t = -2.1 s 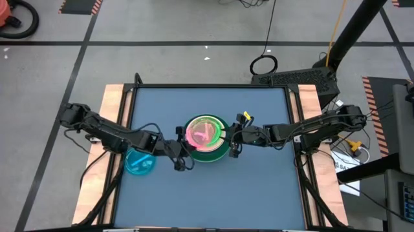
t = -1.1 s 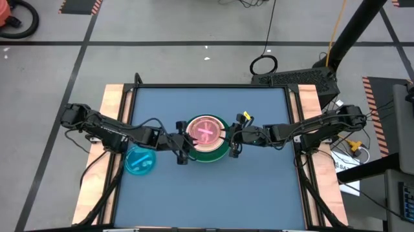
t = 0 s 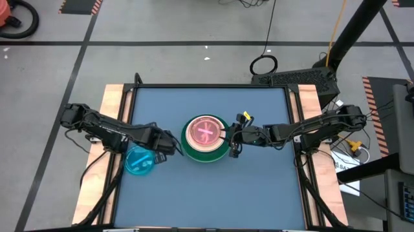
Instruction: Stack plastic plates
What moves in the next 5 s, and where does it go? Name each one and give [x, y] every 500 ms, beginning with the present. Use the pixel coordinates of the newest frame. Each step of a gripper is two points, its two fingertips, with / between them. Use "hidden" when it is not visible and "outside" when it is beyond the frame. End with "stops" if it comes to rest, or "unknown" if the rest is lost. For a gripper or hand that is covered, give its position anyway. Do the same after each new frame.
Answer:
translucent blue plastic plate: [140, 160] [140, 160] [140, 160] [140, 160] [140, 158] [140, 156] [144, 151] [164, 133] [180, 128] [194, 127] [203, 128]
robot's left gripper: [160, 141]/[161, 145] [152, 158]/[154, 161] [148, 162]/[151, 164] [153, 167]/[155, 169] [152, 166]/[154, 168] [150, 165]/[152, 166] [152, 163]/[152, 163] [166, 146]/[166, 146] [189, 141]/[189, 141] [198, 137]/[198, 137] [203, 138]/[203, 140]

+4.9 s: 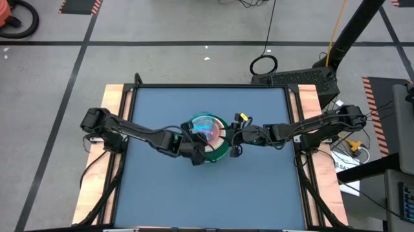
robot's left gripper: [203, 139]/[203, 140] [202, 136]/[203, 139] [188, 134]/[188, 137] [174, 138]/[174, 142] [182, 141]/[182, 145] [186, 139]/[186, 143] [185, 137]/[185, 140] [172, 132]/[172, 135] [165, 132]/[164, 135] [162, 135]/[162, 138] [162, 136]/[162, 139]
robot's right gripper: [219, 135]/[220, 129] [219, 135]/[220, 129] [219, 136]/[220, 129] [226, 133]/[227, 126] [237, 127]/[238, 121] [241, 126]/[242, 120] [247, 125]/[249, 119] [255, 125]/[256, 119] [260, 126]/[262, 120] [262, 126]/[264, 120] [263, 124]/[265, 118]

